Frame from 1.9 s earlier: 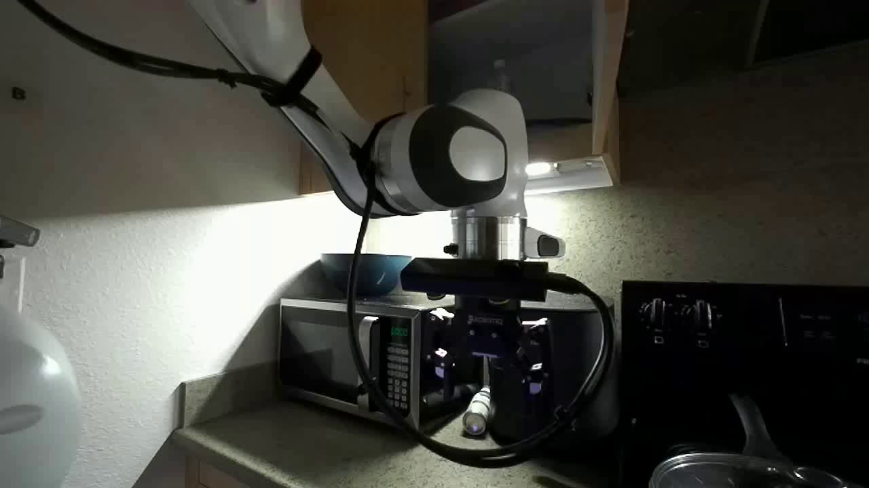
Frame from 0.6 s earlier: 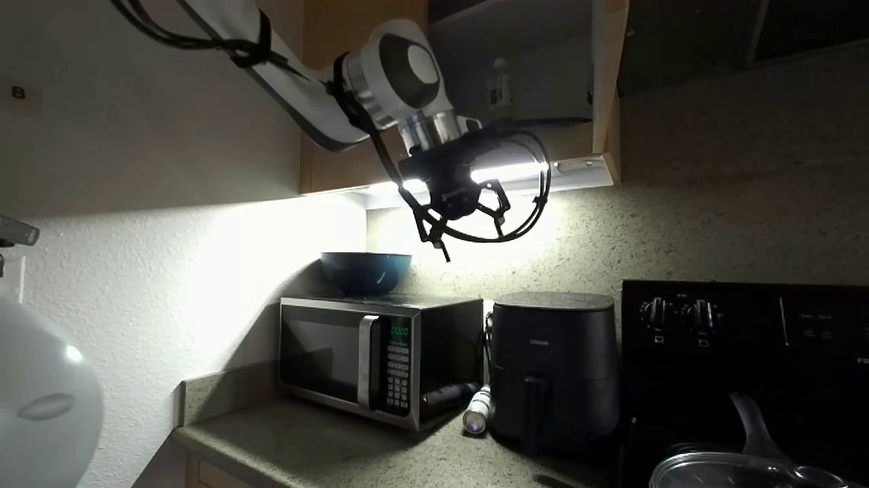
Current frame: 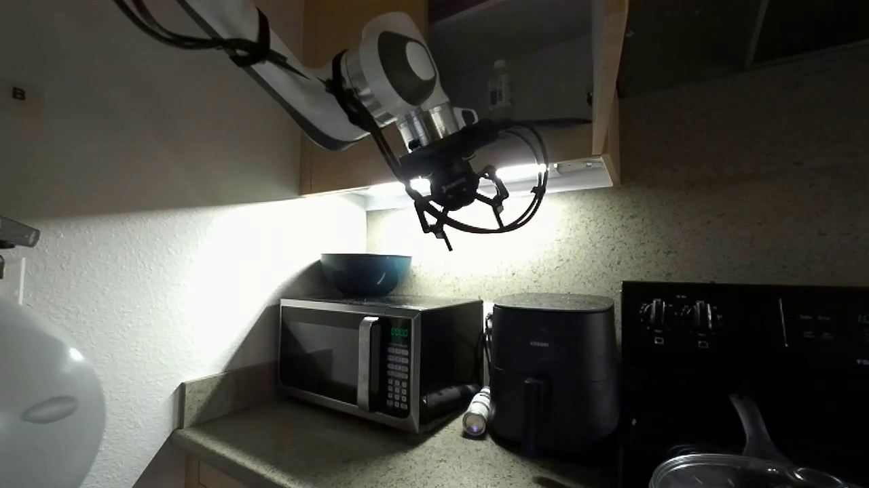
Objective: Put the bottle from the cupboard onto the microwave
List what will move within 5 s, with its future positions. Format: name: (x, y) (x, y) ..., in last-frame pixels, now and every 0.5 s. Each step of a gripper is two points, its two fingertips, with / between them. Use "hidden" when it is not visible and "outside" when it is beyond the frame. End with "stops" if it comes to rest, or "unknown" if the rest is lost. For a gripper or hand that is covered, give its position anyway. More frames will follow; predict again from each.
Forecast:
gripper: (499, 228)/(453, 248) (493, 140)/(456, 166) (490, 107)/(456, 136) (490, 83)/(459, 114) (483, 69)/(456, 100) (484, 71)/(457, 101) (485, 89)/(455, 110) (487, 95)/(457, 115) (488, 101)/(458, 120) (481, 105)/(461, 117) (474, 105)/(469, 108)

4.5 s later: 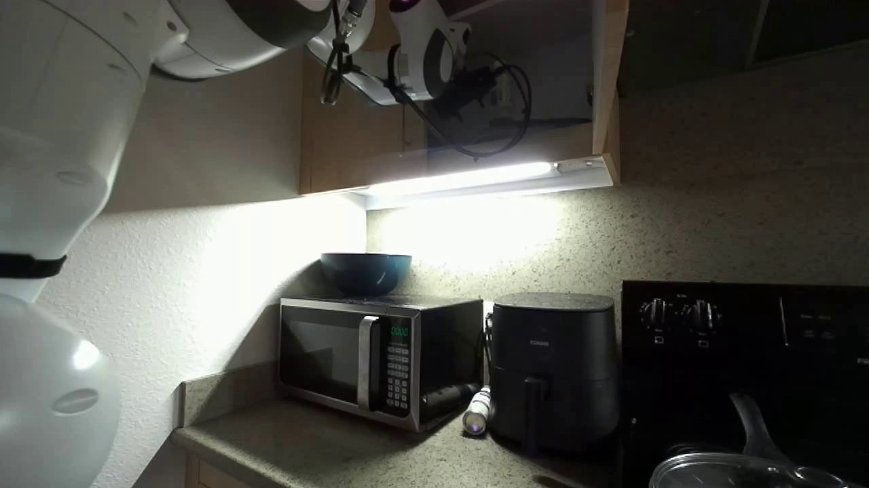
gripper: (481, 105)/(461, 118) (474, 105)/(469, 108) (475, 103)/(472, 105) (481, 100)/(468, 109) (505, 95)/(476, 112) (525, 85)/(493, 106) (533, 94)/(500, 114) (515, 104)/(483, 120) (520, 105)/(489, 120) (522, 110)/(491, 124) (520, 114)/(496, 124)

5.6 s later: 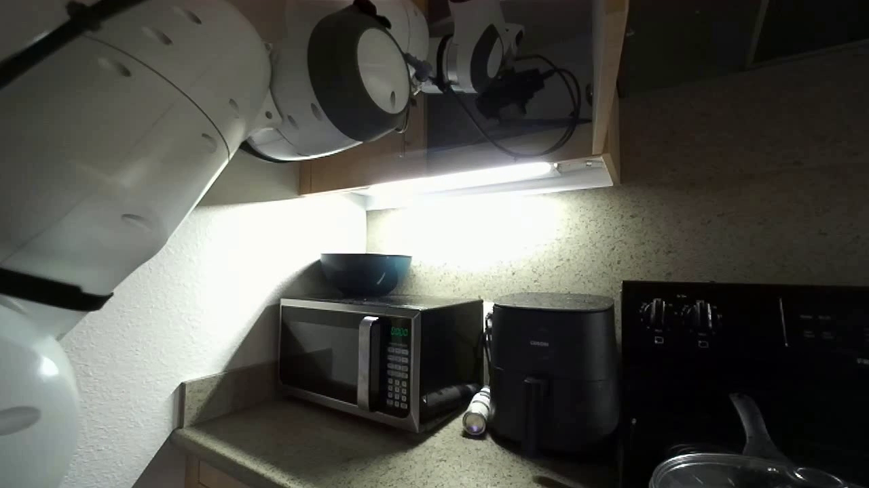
small plastic bottle with amber liquid: (502, 94) (504, 88) (502, 91) (495, 94) (489, 94) (487, 95) (481, 96) (455, 108) (441, 140) (452, 170) (450, 189)
gripper: (523, 111)/(503, 121) (515, 85)/(494, 95) (516, 91)/(495, 102) (509, 98)/(488, 109) (505, 95)/(484, 105) (501, 89)/(479, 100) (497, 89)/(476, 99) (464, 102)/(443, 113) (451, 140)/(430, 149) (466, 179)/(444, 186) (465, 183)/(444, 189)

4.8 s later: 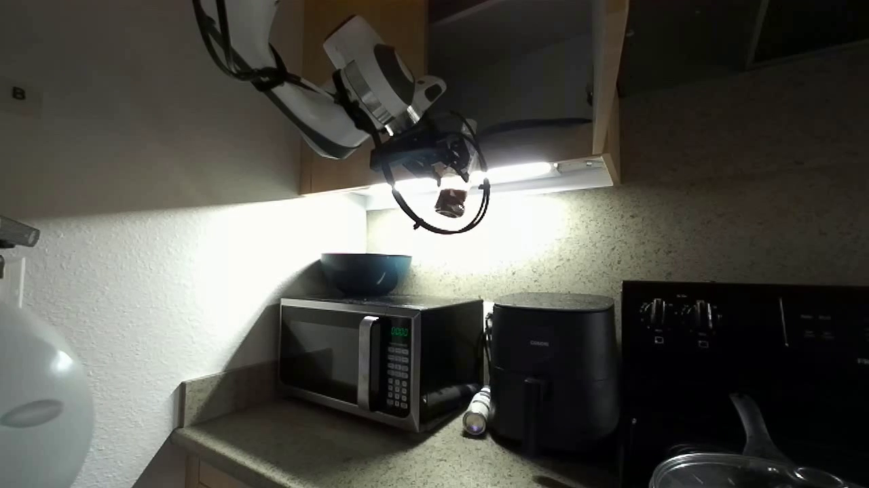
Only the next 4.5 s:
small plastic bottle with amber liquid: (455, 175) (443, 210) (433, 229) (422, 246) (428, 249) (433, 251) (416, 266) (407, 268) stops
gripper: (466, 180)/(444, 186) (455, 212)/(434, 217) (431, 245)/(410, 248) (429, 249)/(408, 251) (430, 259)/(410, 261) (451, 250)/(432, 254) (427, 269)/(408, 272) (417, 271)/(396, 274) (411, 278)/(380, 281) (397, 261)/(365, 267)

